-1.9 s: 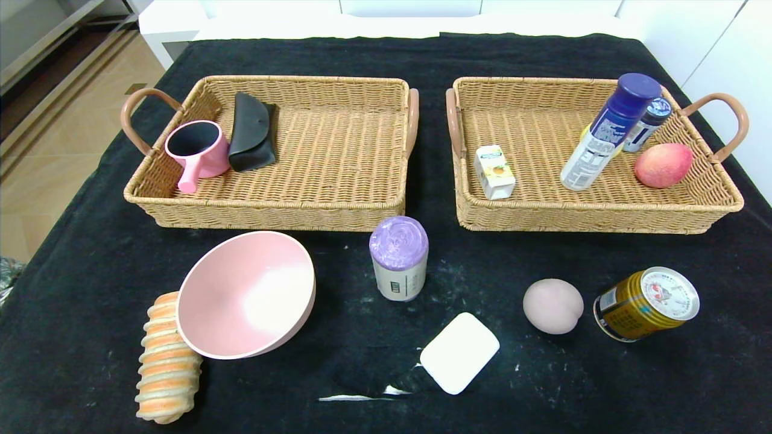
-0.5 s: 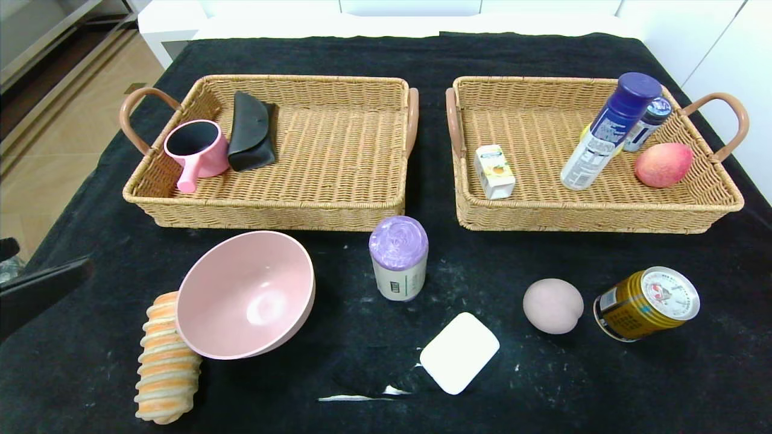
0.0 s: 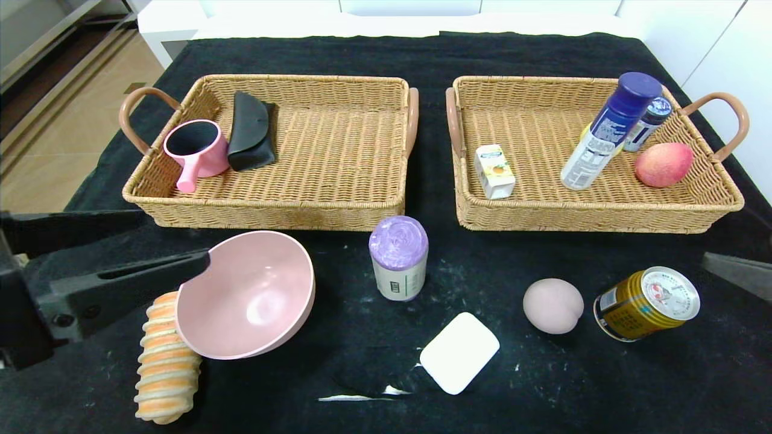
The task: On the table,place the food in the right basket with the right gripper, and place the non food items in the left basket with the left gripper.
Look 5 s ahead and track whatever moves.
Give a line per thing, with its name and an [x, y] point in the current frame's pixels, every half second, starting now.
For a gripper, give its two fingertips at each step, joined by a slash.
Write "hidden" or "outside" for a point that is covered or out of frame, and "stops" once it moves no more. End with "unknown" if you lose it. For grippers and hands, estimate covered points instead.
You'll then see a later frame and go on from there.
gold drink can: [645, 304] [645, 304] [645, 304] [645, 304] [645, 304] [645, 304] [645, 302] [646, 298] [652, 286] [633, 241] [610, 190]
left gripper: [209, 258]/[150, 217] [279, 264]/[222, 216] [292, 274]/[234, 219] [293, 276]/[235, 222] [293, 276]/[236, 223] [293, 277]/[236, 223] [293, 277]/[236, 223] [292, 277]/[235, 223] stops
right gripper: [703, 259]/[768, 239] [668, 268]/[731, 246] [648, 287]/[708, 263] [630, 305]/[688, 281] [610, 308]/[666, 284] [600, 307]/[650, 282] [603, 306]/[641, 283] [605, 301]/[639, 281] [610, 290]/[645, 269] [591, 245]/[625, 225] [569, 195]/[601, 176]

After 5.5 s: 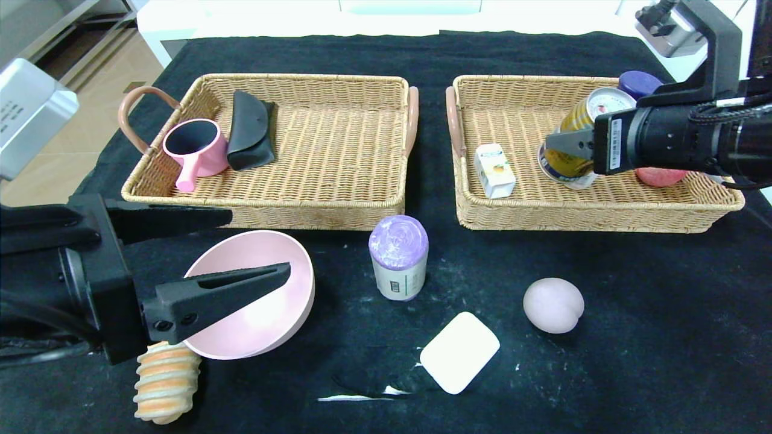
gold drink can: [586, 136] [558, 124] [529, 112] [509, 104] [494, 126] [486, 136] stops
right gripper: [545, 141]/[575, 123] [520, 128]/[550, 112] [495, 116]/[524, 101] [476, 107]/[505, 93] [471, 107]/[509, 91] [467, 108]/[514, 89] [466, 108]/[514, 89] [471, 108]/[520, 89] [483, 123]/[532, 102] [500, 150]/[549, 127] [523, 191]/[572, 166]

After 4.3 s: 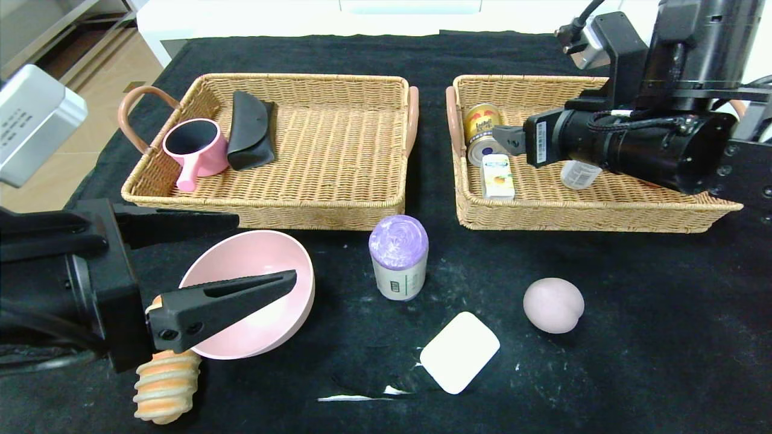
right gripper: [490, 130]/[538, 108] [512, 172]/[561, 148] [534, 213]/[585, 187] [542, 259]/[592, 231] [531, 294]/[580, 263] [522, 309]/[570, 277] [516, 318]/[564, 284] [514, 322]/[562, 287] [524, 316]/[558, 291] [535, 308]/[556, 293] [539, 306]/[555, 294]

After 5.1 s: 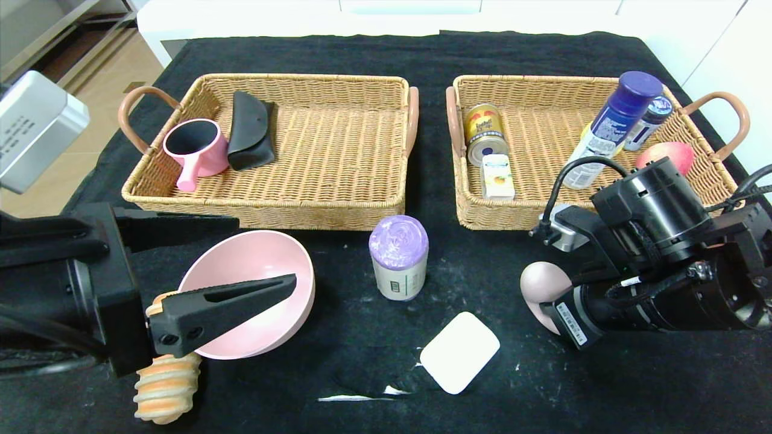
pale pink peach: [550, 298] [560, 279] [575, 228] [577, 158] [565, 118] [548, 94] [537, 96] [537, 111] [544, 130] [550, 149] [551, 153]
right gripper: [539, 306]/[555, 294] [546, 287]/[564, 275] [556, 238]/[576, 226] [556, 171]/[577, 158] [545, 131]/[565, 119] [531, 104]/[550, 94] [518, 106]/[538, 96] [508, 112]/[536, 99] [499, 116]/[540, 97] [490, 120]/[544, 96] [510, 121]/[566, 96]

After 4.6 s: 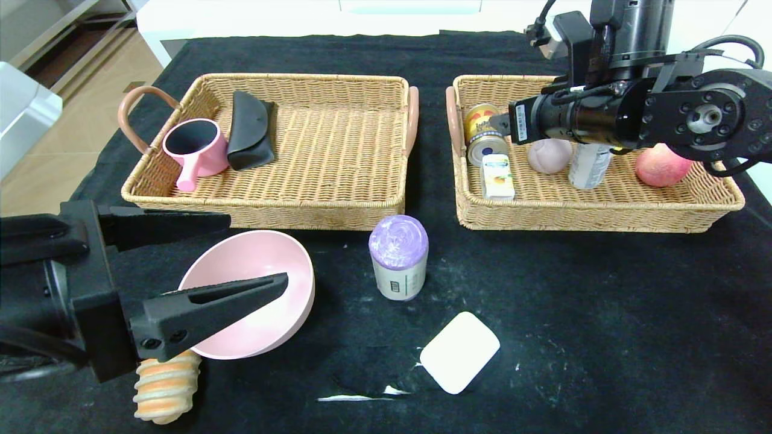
left gripper: [287, 281]/[230, 221] [283, 280]/[227, 219] [280, 280]/[223, 217] [278, 281]/[221, 217] [280, 285]/[223, 221] [281, 293]/[224, 231] [282, 302]/[226, 240] [271, 314]/[213, 254] [219, 329]/[163, 279] [191, 311]/[157, 300] [206, 299]/[179, 304]
right gripper: [489, 121]/[545, 95] [515, 121]/[571, 96] [541, 122]/[596, 96] [571, 140]/[626, 111] [607, 193]/[665, 154] [617, 214]/[672, 175] [628, 234]/[679, 196] [637, 251]/[686, 212] stops

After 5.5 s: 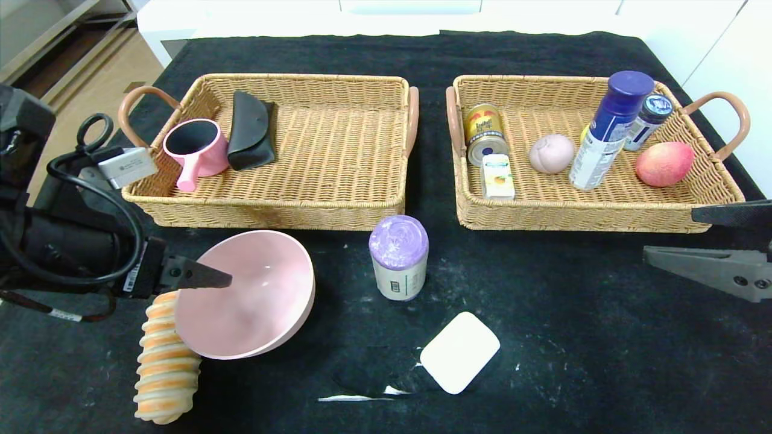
pink bowl: [246, 294] [246, 294] [246, 294] [250, 295] [260, 296] [265, 297] [266, 295] [266, 292] [260, 271] [247, 233] [243, 183]
left gripper: [232, 280]/[199, 298] [249, 283]/[202, 301] [266, 287]/[205, 304] [273, 289]/[213, 304] [259, 289]/[229, 299] [252, 289]/[239, 296] [253, 288]/[241, 294] [254, 285]/[242, 291] [248, 264]/[237, 270] [237, 228]/[227, 234] [231, 186]/[221, 192]

